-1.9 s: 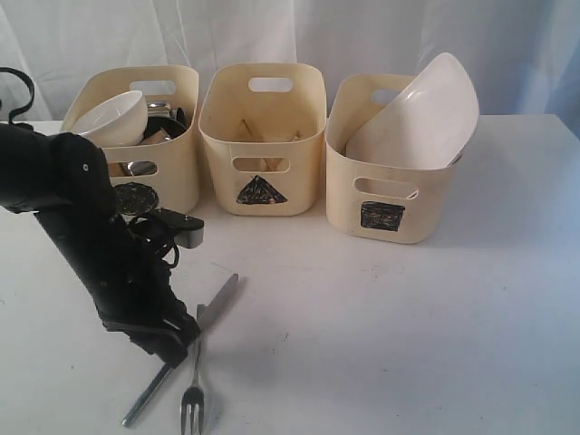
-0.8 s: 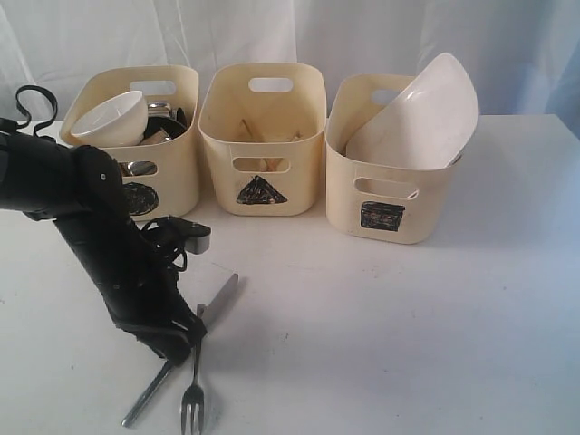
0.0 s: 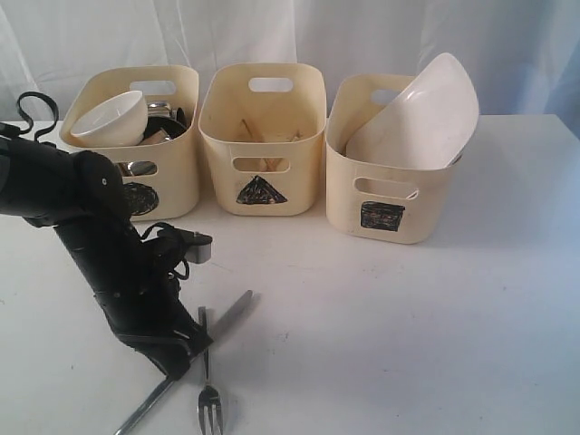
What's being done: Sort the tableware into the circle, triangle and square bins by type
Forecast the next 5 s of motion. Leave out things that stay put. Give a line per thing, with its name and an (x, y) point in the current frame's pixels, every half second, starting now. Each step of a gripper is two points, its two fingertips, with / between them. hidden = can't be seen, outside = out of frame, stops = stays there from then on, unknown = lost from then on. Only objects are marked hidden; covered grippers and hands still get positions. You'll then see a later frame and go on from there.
steel table knife: (184, 362) (184, 362) (184, 362) (184, 362) (184, 362) (184, 362) (184, 362) (184, 362) (184, 360) (187, 351) (222, 222)
black robot gripper: (176, 380)/(172, 371) (173, 377)/(170, 370) (172, 376)/(169, 370) (183, 369)/(177, 358) (188, 371)/(176, 361) (191, 377)/(176, 366) (192, 378)/(176, 367) (189, 382)/(172, 368) (187, 375)/(174, 364) (188, 362)/(179, 354) (219, 233)/(212, 226)

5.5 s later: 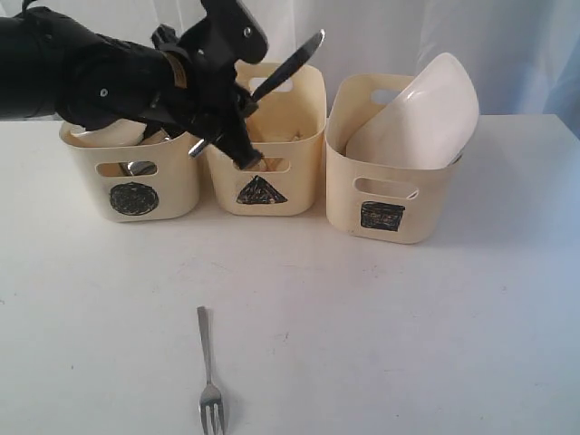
steel table knife: (257, 93) (259, 62) (257, 84) (257, 142) (257, 153) stops
black robot gripper: (251, 104)/(245, 98) (260, 69)/(252, 63) (260, 92)/(251, 87) (235, 73)/(217, 64) (177, 205)/(167, 194) (164, 299)/(168, 287) (173, 333)/(192, 327) (180, 354)/(212, 353) (182, 372)/(224, 372) (189, 384)/(230, 382) (187, 385)/(223, 384)

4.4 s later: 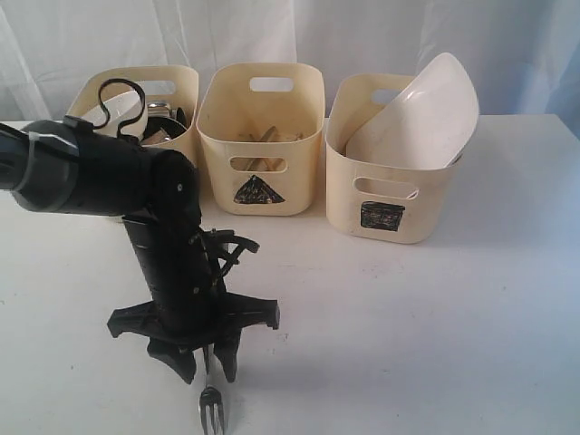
steel fork: (208, 374) (208, 374) (203, 375) (195, 375) (204, 344) (221, 261) (228, 158) (223, 107) (219, 56) (228, 92) (244, 134)
black robot gripper: (189, 383)/(231, 382) (187, 385)/(224, 384) (188, 388)/(211, 387) (191, 391)/(198, 391) (198, 360)/(206, 360) (213, 277)/(221, 277) (218, 173)/(226, 174) (217, 122)/(226, 122) (216, 72)/(225, 71) (172, 105)/(184, 103) (101, 147)/(120, 144)

